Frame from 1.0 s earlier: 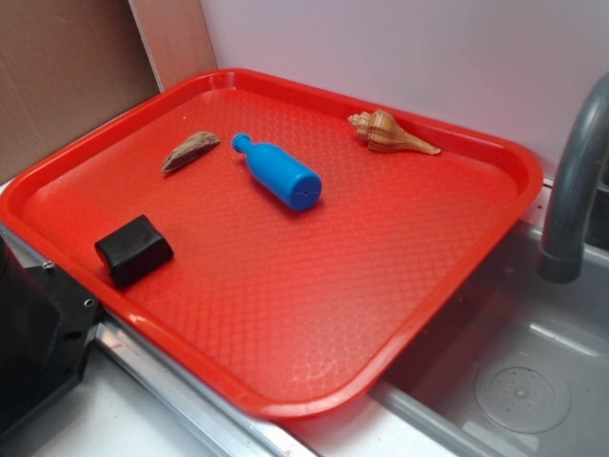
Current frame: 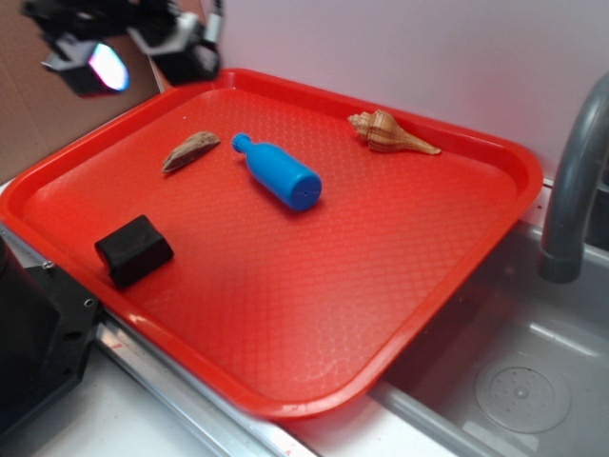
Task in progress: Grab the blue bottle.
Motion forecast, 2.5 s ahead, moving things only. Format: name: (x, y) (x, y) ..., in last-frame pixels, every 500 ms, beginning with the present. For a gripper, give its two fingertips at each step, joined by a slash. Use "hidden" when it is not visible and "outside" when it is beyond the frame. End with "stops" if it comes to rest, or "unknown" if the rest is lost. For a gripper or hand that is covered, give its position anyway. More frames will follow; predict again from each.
blue bottle: (279, 173) (279, 173) (280, 174) (279, 177) (237, 151) (161, 63)
robot's right gripper: (128, 105)/(201, 97) (230, 157)/(301, 142) (264, 194)/(332, 178) (272, 200)/(331, 191) (228, 185)/(288, 177) (154, 77)/(210, 77)

